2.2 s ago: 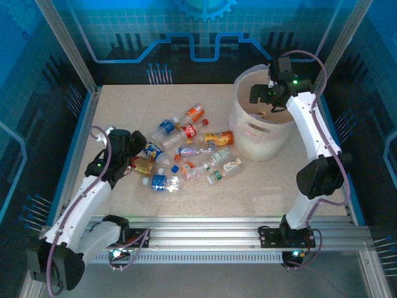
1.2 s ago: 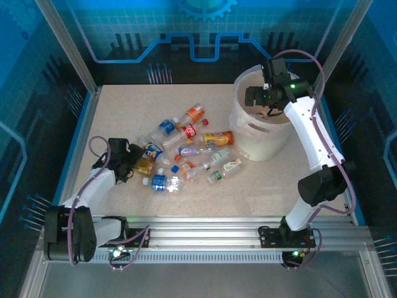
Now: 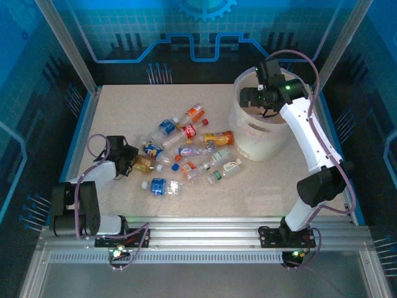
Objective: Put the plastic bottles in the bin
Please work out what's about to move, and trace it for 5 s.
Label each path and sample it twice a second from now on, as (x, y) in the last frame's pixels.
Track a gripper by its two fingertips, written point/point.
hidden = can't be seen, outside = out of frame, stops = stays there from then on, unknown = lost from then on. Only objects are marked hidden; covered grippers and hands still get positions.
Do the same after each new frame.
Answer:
amber bottle with red and gold label: (140, 163) (138, 155) (140, 140) (158, 120) (177, 108) (185, 105) (187, 103) (204, 94) (234, 81) (273, 78) (269, 93)
water bottle with blue label and white cap: (163, 187) (164, 183) (165, 179) stops
robot's left gripper: (127, 166)/(133, 153) (124, 157)/(130, 144) (126, 138)/(133, 126) (152, 110)/(161, 101) (170, 98)/(178, 91) (178, 96)/(185, 89) (180, 93)/(187, 87) (171, 90)/(183, 82) (142, 97)/(160, 91) (140, 110)/(159, 102) (138, 113)/(156, 105)
robot's right gripper: (246, 100)/(271, 100) (244, 100)/(269, 100) (238, 99)/(264, 97) (219, 108)/(239, 101) (189, 119)/(206, 109) (177, 116)/(193, 106) (177, 115)/(189, 109) (185, 111)/(198, 105) (229, 90)/(245, 87) (262, 87)/(280, 86) (260, 98)/(276, 96)

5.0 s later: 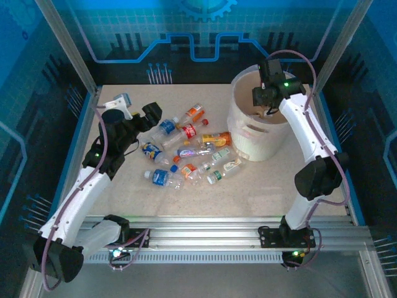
amber bottle with red and gold label: (269, 93) (271, 105) (271, 114) (270, 117) stops
water bottle with blue label and white cap: (165, 179) (165, 179) (165, 179) (165, 179) (165, 179) (165, 179) (165, 179) (165, 179) (164, 183) (163, 185) (157, 174)
robot's left gripper: (138, 113)/(156, 105) (135, 116)/(153, 107) (134, 119)/(152, 108) (133, 123)/(151, 112) (132, 133)/(149, 121) (134, 166)/(148, 149) (145, 186)/(158, 168) (149, 185)/(162, 167) (154, 190)/(164, 173) (155, 190)/(163, 177) (148, 178)/(156, 166)
robot's right gripper: (260, 98)/(276, 97) (264, 110)/(280, 109) (260, 121)/(275, 119) (258, 118)/(280, 116) (263, 102)/(288, 102) (267, 95)/(294, 96) (264, 96)/(290, 97) (263, 98)/(289, 100) (262, 98)/(288, 99) (262, 97)/(288, 100) (258, 99)/(284, 100)

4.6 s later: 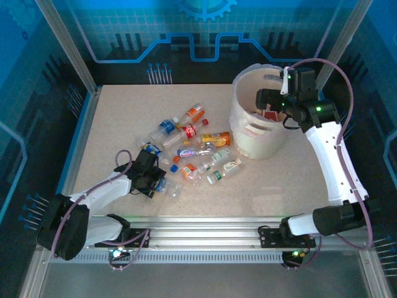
water bottle with blue label and white cap: (163, 186) (157, 170) (167, 135) (187, 112) (200, 101) (201, 100) (217, 92) (244, 81) (254, 82) (254, 92) (253, 101)
robot's left gripper: (155, 189)/(162, 177) (147, 173)/(155, 161) (158, 132)/(169, 125) (184, 101)/(194, 97) (199, 96)/(206, 91) (201, 95)/(207, 90) (190, 92)/(199, 83) (147, 91)/(161, 83) (135, 103)/(153, 94) (133, 105)/(151, 96) (132, 108)/(150, 98)
robot's right gripper: (262, 97)/(287, 100) (257, 98)/(282, 100) (237, 109)/(258, 106) (205, 121)/(223, 114) (194, 117)/(212, 107) (196, 115)/(207, 108) (198, 113)/(210, 107) (222, 100)/(236, 96) (255, 90)/(269, 91) (252, 104)/(265, 104) (248, 113)/(261, 113)

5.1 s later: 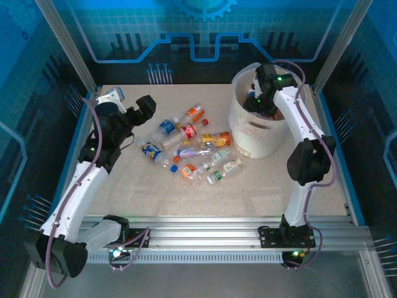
water bottle with blue label and white cap: (252, 103) (253, 109) (255, 113) (256, 115) (256, 115) (256, 115) (256, 115) (256, 115) (256, 115) hidden hidden
Pepsi bottle with blue cap: (154, 153) (154, 153) (154, 153) (154, 153) (154, 153) (152, 155) (150, 159) (147, 161) (143, 157) (146, 137) (167, 115)
robot's left gripper: (132, 108)/(150, 98) (131, 111)/(149, 101) (129, 119)/(147, 108) (131, 136)/(148, 123) (138, 154)/(154, 140) (139, 158)/(154, 144) (140, 162)/(154, 148) (139, 164)/(148, 154) (137, 157)/(145, 148) (141, 134)/(148, 126) (166, 106)/(174, 100)
robot's right gripper: (248, 114)/(261, 114) (245, 117)/(265, 116) (250, 108)/(273, 107) (260, 97)/(287, 98) (261, 99)/(286, 101) (259, 99)/(285, 101) (259, 99)/(284, 102) (259, 99)/(284, 102) (252, 101)/(277, 102) (229, 108)/(252, 104) (192, 126)/(211, 118)

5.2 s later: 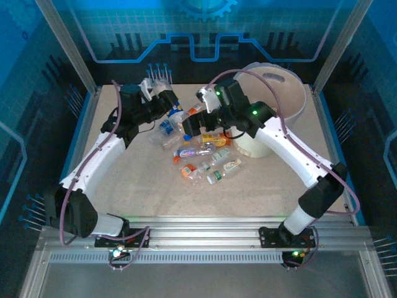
Pepsi bottle with blue cap: (172, 107) (179, 106) (182, 104) (188, 101) (232, 84) (271, 74) (275, 79) (272, 87) (269, 95) (267, 102) (266, 106)
robot's left gripper: (170, 103)/(177, 97) (178, 101)/(185, 94) (179, 102)/(186, 93) (172, 101)/(184, 89) (140, 99)/(155, 89) (136, 104)/(153, 93) (136, 105)/(153, 94) (135, 107)/(153, 96) (135, 108)/(153, 96) (136, 109)/(153, 97) (137, 112)/(155, 100)
robot's right gripper: (185, 127)/(203, 118) (172, 123)/(189, 115) (175, 121)/(186, 116) (181, 117)/(192, 113) (214, 102)/(226, 99) (262, 86)/(276, 86) (264, 91)/(277, 92) (261, 99)/(274, 99) (260, 109)/(272, 108) (256, 115)/(273, 113) (254, 114)/(276, 112)

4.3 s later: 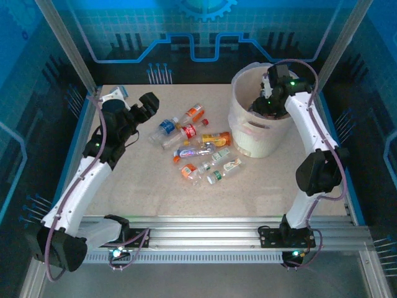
Pepsi bottle with blue cap: (267, 101) (267, 105) (266, 109) (265, 112) (264, 111) (264, 111) (264, 111) (264, 111) (264, 111) (264, 111) hidden
second water bottle with blue label: (163, 130) (163, 130) (163, 130) (163, 130) (163, 130) (163, 130) (161, 129) (156, 129) (150, 128) (152, 125) (173, 115)
robot's left gripper: (135, 108)/(153, 96) (136, 110)/(153, 98) (141, 118)/(158, 106) (149, 129)/(167, 119) (143, 124)/(163, 124) (146, 125)/(166, 127) (148, 128)/(167, 130) (143, 131)/(161, 130) (148, 132)/(159, 131) (145, 126)/(157, 124) (163, 110)/(173, 111)
robot's right gripper: (258, 113)/(273, 111) (255, 115)/(275, 113) (256, 109)/(280, 107) (265, 97)/(292, 97) (269, 99)/(296, 101) (269, 100)/(296, 103) (269, 100)/(296, 103) (268, 100)/(295, 103) (266, 100)/(292, 103) (259, 100)/(284, 102) (242, 100)/(264, 100)

